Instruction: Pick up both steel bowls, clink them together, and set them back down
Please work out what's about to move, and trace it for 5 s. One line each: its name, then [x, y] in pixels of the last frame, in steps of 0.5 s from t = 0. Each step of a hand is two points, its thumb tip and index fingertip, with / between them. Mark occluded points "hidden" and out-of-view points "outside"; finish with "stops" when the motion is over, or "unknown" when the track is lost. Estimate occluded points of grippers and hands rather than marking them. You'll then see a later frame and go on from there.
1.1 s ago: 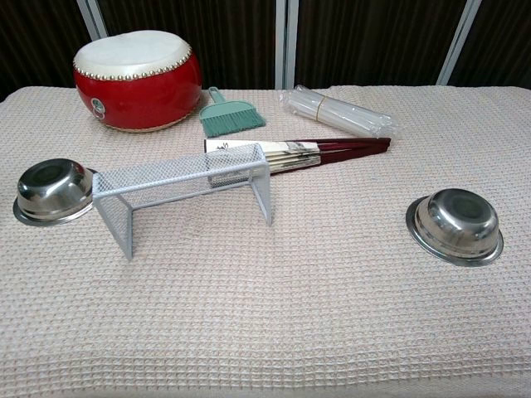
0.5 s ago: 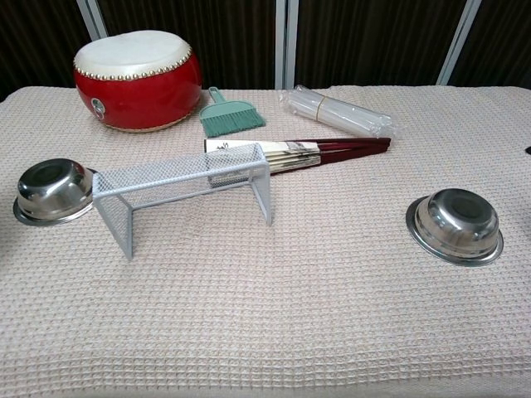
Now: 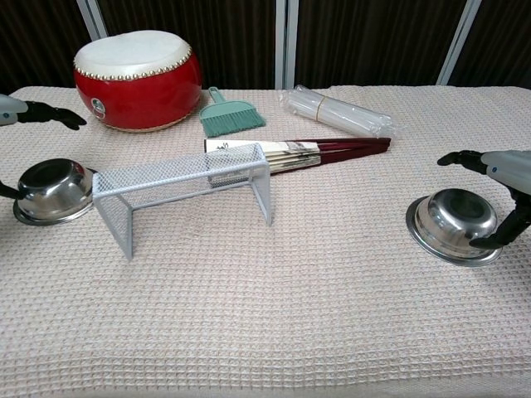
steel bowl: [55, 192] [55, 192] [55, 194] [57, 176] hidden [129, 2] [159, 11] [189, 17] [157, 8] [81, 43] [38, 125]
steel bowl: [455, 226] [453, 224] [453, 224] [456, 205] [473, 102] [421, 32] [311, 22] [249, 17] [284, 13] [366, 62] [451, 169]
left robot hand: [24, 197]/[86, 124] [32, 206]/[94, 145] [39, 213]/[93, 164] [42, 195]/[88, 150] outside outside outside [194, 5]/[177, 0] [184, 0]/[174, 0] outside [12, 146]/[54, 86]
right robot hand: [470, 243]/[437, 163] [458, 251]/[425, 177] [450, 251]/[418, 182] [449, 232]/[423, 170] [464, 137]/[464, 65] [404, 40]/[427, 0] [317, 6]/[328, 0] [280, 0]/[275, 0] [311, 0]/[307, 0] [377, 63]/[372, 33] [438, 195]/[426, 122]

